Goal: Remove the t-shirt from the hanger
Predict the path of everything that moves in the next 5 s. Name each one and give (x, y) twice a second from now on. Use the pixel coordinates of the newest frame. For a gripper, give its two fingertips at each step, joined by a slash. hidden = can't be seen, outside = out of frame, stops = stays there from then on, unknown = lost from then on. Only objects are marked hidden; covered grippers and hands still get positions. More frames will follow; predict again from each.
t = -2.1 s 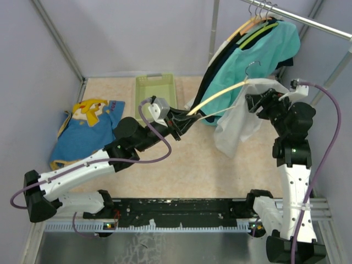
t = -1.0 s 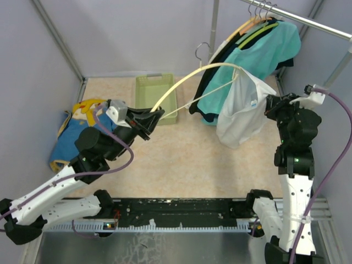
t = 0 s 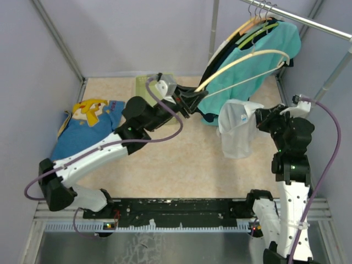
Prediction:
cream hanger: (247, 67) (268, 54) (278, 45) (278, 43) (276, 48) stops
white t-shirt: (239, 127) (236, 129) (235, 130) (234, 131) (234, 132) (233, 131) (222, 130) (198, 134) (189, 129) (175, 104) (161, 84)
robot's left gripper: (206, 89)/(207, 90) (233, 77)/(235, 79) (245, 66)/(246, 67) (247, 64)/(249, 66) (236, 70)/(251, 84) (205, 68)/(221, 89) (200, 101)/(212, 120) (194, 107)/(207, 125) (187, 114)/(191, 117) (171, 84)/(171, 84) (149, 42)/(149, 42)
robot's right gripper: (257, 108)/(257, 109) (254, 112)/(254, 112) (254, 114)/(254, 114) (253, 114)/(254, 114) (254, 114)/(254, 114) (247, 107)/(247, 107) (226, 90)/(226, 90) (181, 86)/(181, 86) (175, 76)/(175, 76) (190, 78)/(197, 75) (206, 92)/(220, 87)

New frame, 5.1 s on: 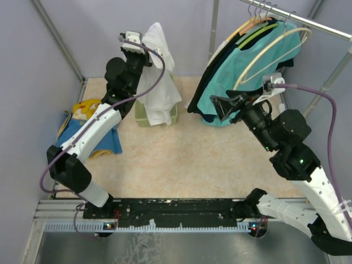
white t-shirt: (158, 80) (157, 85) (157, 92) (157, 96) (156, 99) stops
robot's left gripper: (147, 39)/(147, 39) (150, 52)/(158, 53) (142, 70)/(160, 70) (140, 86)/(156, 84) (143, 78)/(159, 77) (177, 75)/(190, 85) (188, 75)/(201, 85) (188, 67)/(202, 79) (191, 76)/(204, 88) (192, 79)/(205, 90) (191, 83)/(203, 95)
robot's right gripper: (212, 95)/(226, 90) (215, 103)/(234, 97) (221, 104)/(240, 100) (220, 106)/(242, 102) (224, 105)/(248, 102) (238, 82)/(259, 83) (247, 40)/(265, 45) (245, 33)/(258, 39) (239, 41)/(250, 48) (251, 41)/(263, 51) (262, 24)/(275, 35)

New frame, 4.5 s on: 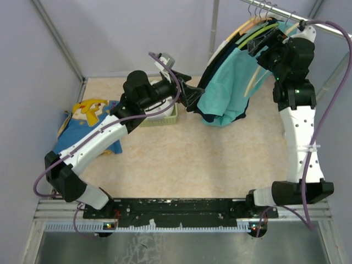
robot's left gripper: (192, 79)/(205, 90) (192, 83)/(203, 95) (189, 83)/(201, 96) (188, 82)/(201, 95) (188, 83)/(200, 95) (187, 85)/(199, 97) stops
robot's right gripper: (250, 42)/(262, 51) (262, 25)/(275, 36) (261, 17)/(274, 29) (271, 17)/(283, 30) (284, 16)/(296, 31) (274, 5)/(284, 19) (266, 8)/(275, 21) (269, 11)/(278, 25) (291, 15)/(300, 30) (301, 18)/(314, 33) (276, 30)/(289, 41)

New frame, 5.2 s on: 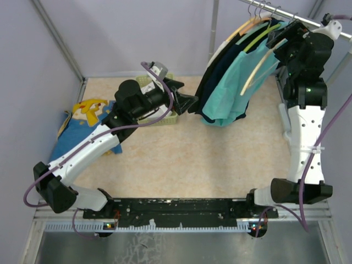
cream hanger: (278, 53) (279, 54) (286, 57) (293, 60) (305, 69) (302, 69) (307, 68) (303, 68) stops
robot's left gripper: (185, 85)/(198, 98) (183, 85)/(196, 98) (183, 85)/(196, 98) (182, 85)/(195, 98) (180, 87)/(193, 100) (180, 87)/(193, 100) (182, 85)/(195, 99) (196, 83)/(207, 98) (205, 84)/(215, 100) (206, 85)/(215, 101) (203, 85)/(213, 101)
robot's right gripper: (272, 32)/(285, 44) (266, 44)/(277, 54) (269, 53)/(272, 55) (279, 56)/(280, 57) (292, 65)/(293, 66) (294, 61)/(302, 73) (308, 49)/(319, 61) (273, 19)/(284, 25) (250, 33)/(259, 39) (245, 46)/(252, 52) (247, 42)/(250, 46)

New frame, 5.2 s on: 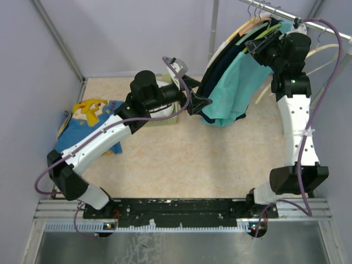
teal t-shirt: (250, 71) (252, 71) (254, 70) (255, 70) (256, 72) (256, 73) (257, 75) (256, 77) (256, 80) (257, 78) (257, 76)
lime green hanger: (263, 44) (265, 42) (266, 41) (267, 40) (267, 42) (268, 44) (269, 46) (269, 48) (270, 51) (270, 49) (270, 46)
robot's left gripper: (202, 85)/(212, 101) (201, 87)/(211, 103) (201, 86)/(211, 102) (204, 78)/(214, 95) (225, 78)/(234, 95) (240, 78)/(248, 91) (245, 81)/(248, 84) (245, 81)/(246, 82) (240, 84)/(241, 85) (236, 82)/(241, 87) (232, 83)/(232, 83)
robot's right gripper: (247, 43)/(249, 45) (250, 49)/(250, 49) (254, 42)/(254, 43) (252, 43)/(252, 43) (247, 52)/(247, 52) (248, 55)/(249, 55) (249, 55)/(249, 55) (250, 55)/(250, 55) (250, 54)/(252, 56) (251, 52)/(251, 52) (252, 49)/(252, 50)

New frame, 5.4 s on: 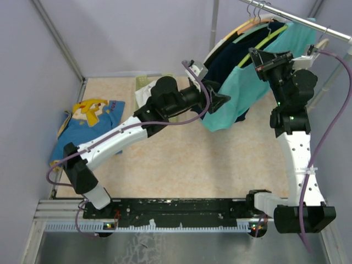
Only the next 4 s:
teal t-shirt: (257, 75) (257, 74) (257, 74) (254, 76) (249, 78) (246, 80) (248, 81) (252, 81) (253, 80)
robot's left gripper: (220, 85)/(231, 97) (216, 99)/(225, 109) (219, 107)/(219, 107) (206, 94)/(206, 94) (188, 101)/(188, 101) (187, 105)/(187, 105) (197, 115)/(197, 115) (202, 118)/(202, 118) (209, 120)/(209, 120)
robot's right gripper: (251, 49)/(252, 49) (252, 46)/(252, 46) (253, 45)/(253, 45) (259, 42)/(259, 42) (261, 40)/(261, 41) (259, 39)/(259, 39) (260, 37)/(260, 37) (262, 35)/(262, 35) (262, 34)/(262, 35)

